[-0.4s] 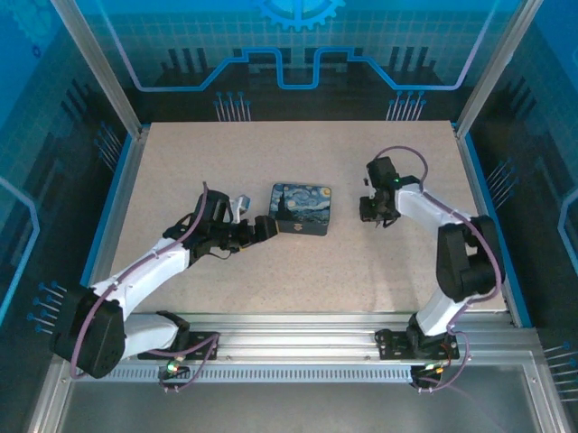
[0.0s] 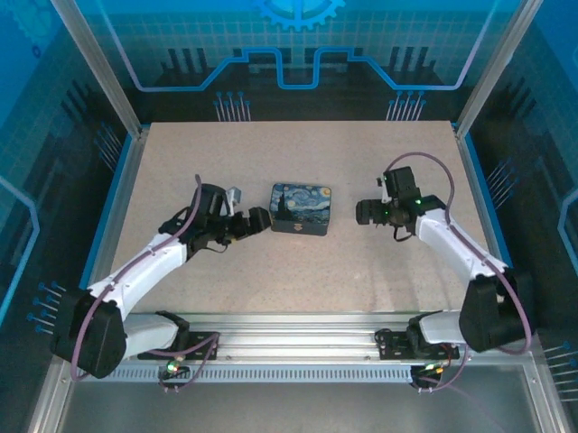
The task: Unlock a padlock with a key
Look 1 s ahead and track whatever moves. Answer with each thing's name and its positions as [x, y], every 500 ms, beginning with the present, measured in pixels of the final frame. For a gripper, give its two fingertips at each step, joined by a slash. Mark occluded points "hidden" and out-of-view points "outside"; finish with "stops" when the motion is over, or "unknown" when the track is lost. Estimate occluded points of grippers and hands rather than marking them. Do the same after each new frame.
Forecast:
robot's left gripper: [240, 226]/[266, 219] [178, 194]/[210, 186] [176, 210]/[207, 206]
robot's right gripper: [366, 211]/[398, 213] [396, 212]/[429, 220] [395, 206]/[427, 212]

